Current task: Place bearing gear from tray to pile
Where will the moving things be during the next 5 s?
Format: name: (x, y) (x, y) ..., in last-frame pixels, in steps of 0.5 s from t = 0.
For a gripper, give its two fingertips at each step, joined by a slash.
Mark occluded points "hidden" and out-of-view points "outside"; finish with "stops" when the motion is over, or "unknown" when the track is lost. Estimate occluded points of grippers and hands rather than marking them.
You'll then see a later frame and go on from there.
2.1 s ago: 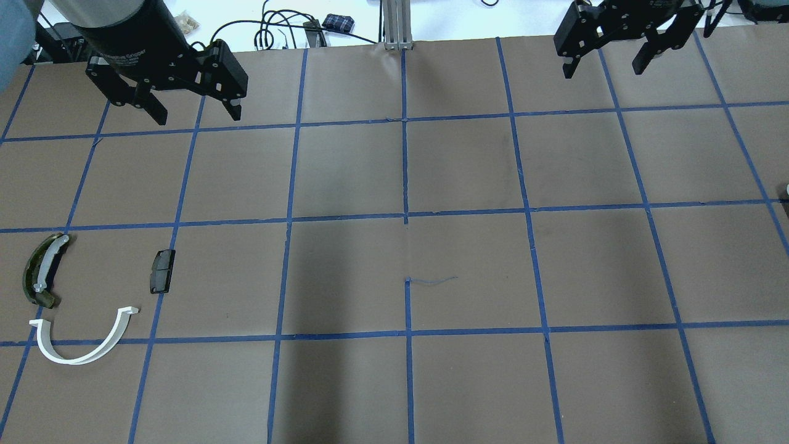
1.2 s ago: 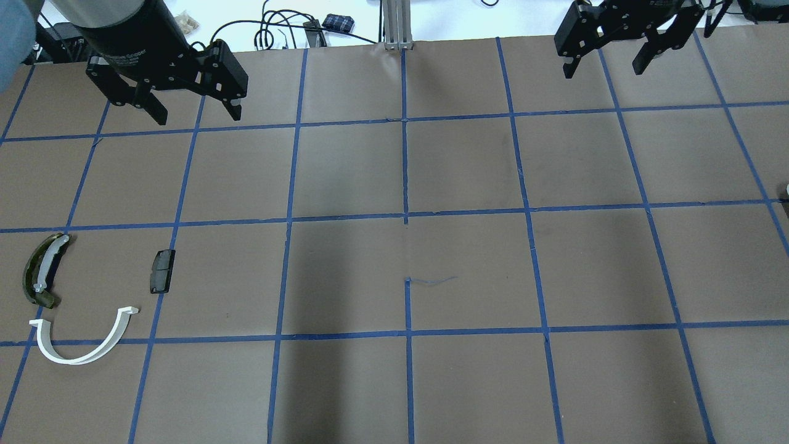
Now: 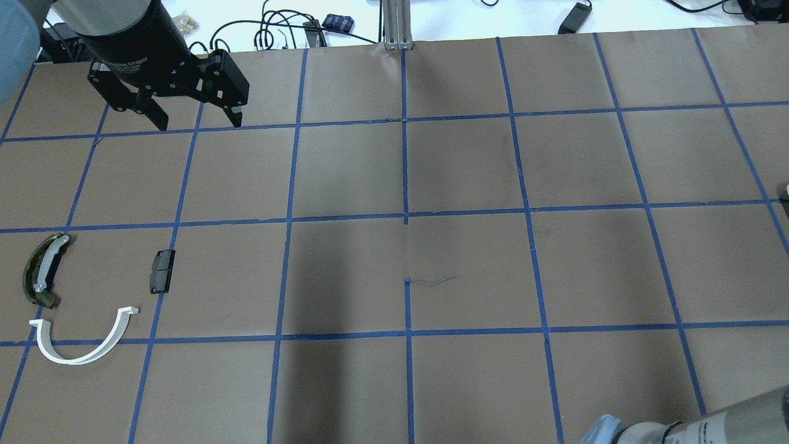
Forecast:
small black bearing gear: hidden hidden hidden hidden hidden hidden hidden hidden (738, 133) (641, 142) (501, 156)
robot's right gripper: outside outside outside outside outside outside outside outside outside (607, 129)/(623, 130) (468, 147)/(481, 149)

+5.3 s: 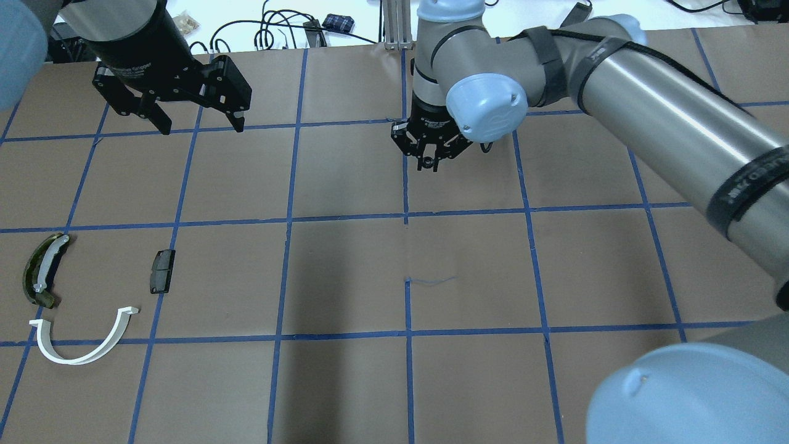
small black bearing gear: (428, 163) (411, 182) (394, 202) stops
robot's left gripper: (173, 130)/(239, 127) (172, 129)/(239, 126) (167, 130)/(234, 126) (168, 125)/(234, 120) (242, 145)/(301, 136) (328, 173)/(379, 166) (357, 201)/(402, 194) (373, 208)/(416, 200) (378, 210)/(419, 202) (375, 207)/(414, 199) (381, 205)/(407, 199)
robot's right gripper: (427, 168)/(440, 169) (399, 197)/(411, 197) (393, 181)/(431, 178) (496, 115)/(549, 115) (667, 98)/(725, 95) (786, 132)/outside outside outside outside outside outside

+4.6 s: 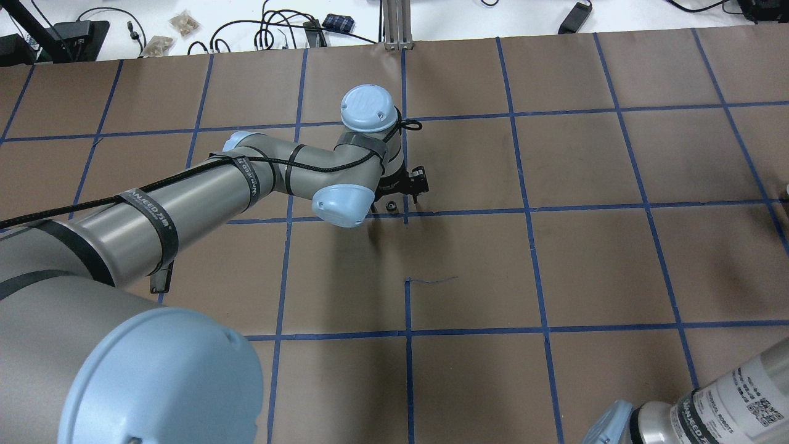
small black bearing gear: (391, 206) (391, 206) (380, 200) (332, 191) (255, 182) (172, 189) (144, 218) (118, 246) (120, 255) stops
small black bearing gear: hidden hidden hidden hidden hidden hidden hidden (668, 118) (528, 138) (437, 174) (408, 201)
robot's left gripper: (375, 207)/(414, 199) (381, 205)/(405, 199) (377, 205)/(387, 202) (344, 190)/(354, 188) (256, 181)/(267, 179) (146, 186)/(157, 187) (102, 221)/(112, 222) (115, 245)/(124, 246) (106, 241)/(136, 243) (112, 214)/(151, 219) (162, 189)/(204, 196)
robot's right gripper: outside outside outside outside outside outside (788, 136)/outside (670, 109)/(680, 97) (523, 137)/(538, 130) (424, 184)/(438, 182) (406, 195)/(425, 193)

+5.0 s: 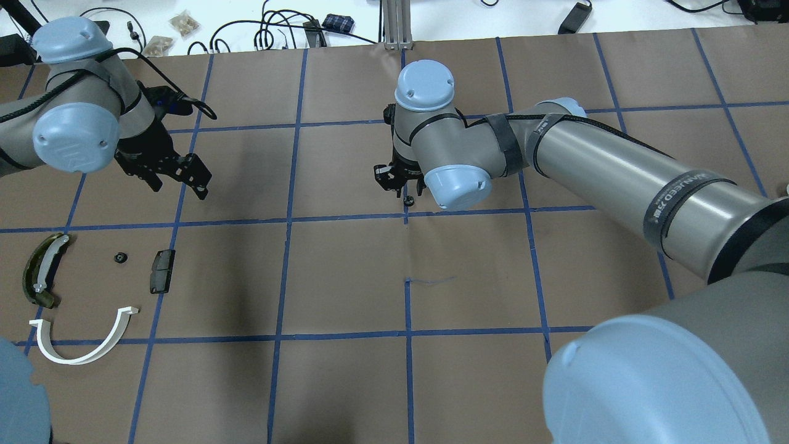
small black bearing gear: (408, 201) (408, 201) (408, 201) (408, 201) (408, 201) (408, 201) (408, 201) (408, 201) (408, 201) (397, 198) (329, 177)
robot's left gripper: (161, 189)/(203, 196) (216, 185)/(257, 188) (318, 180)/(362, 178) (386, 187)/(430, 182) (393, 194)/(436, 190) (391, 200)/(433, 197) (387, 202)/(425, 200) (390, 199)/(426, 196) (396, 201)/(418, 200) (397, 200)/(408, 199) (326, 178)/(337, 178)
robot's right gripper: (406, 196)/(425, 194) (447, 152)/(494, 150) (522, 123)/(579, 124) (537, 107)/(601, 109) (549, 127)/(612, 124) (536, 108)/(598, 107) stops

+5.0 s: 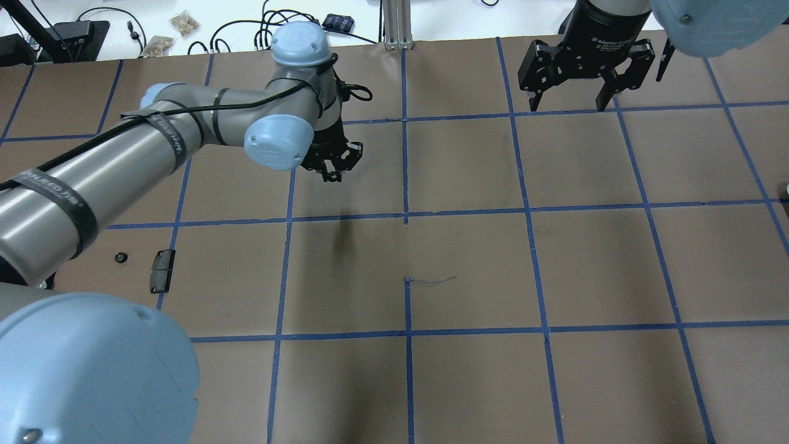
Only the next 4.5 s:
small black bearing gear: (332, 176) (255, 195) (179, 214) (141, 231) (139, 247) (138, 254) stops
robot's left gripper: (329, 179)/(341, 179) (239, 193)/(250, 194) (167, 212)/(177, 214) (127, 237)/(137, 239) (125, 247)/(142, 249) (115, 210)/(156, 216) (169, 159)/(226, 160) (205, 141)/(272, 142) (189, 135)/(252, 135) (166, 128)/(229, 126)
robot's right gripper: (537, 108)/(599, 106) (535, 108)/(598, 107) (533, 115)/(595, 114) (533, 113)/(595, 113) (533, 110)/(595, 109) (533, 110)/(595, 109) (533, 111)/(595, 110) (532, 109)/(594, 109) (533, 103)/(595, 102) (537, 90)/(600, 89)

